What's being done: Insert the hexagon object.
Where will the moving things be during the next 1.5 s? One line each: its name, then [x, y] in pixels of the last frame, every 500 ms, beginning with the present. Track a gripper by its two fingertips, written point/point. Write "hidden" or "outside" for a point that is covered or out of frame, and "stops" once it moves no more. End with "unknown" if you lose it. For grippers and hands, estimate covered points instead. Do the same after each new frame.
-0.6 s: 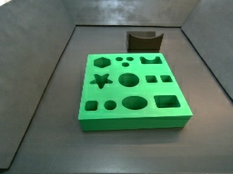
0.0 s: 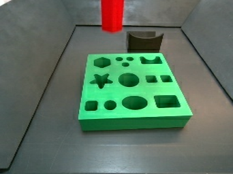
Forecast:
red hexagonal peg: [112, 7] [105, 29] [101, 42] [101, 46]
robot gripper: outside [93, 26]/[116, 26] [90, 39]/[111, 39] [90, 43]/[111, 43]

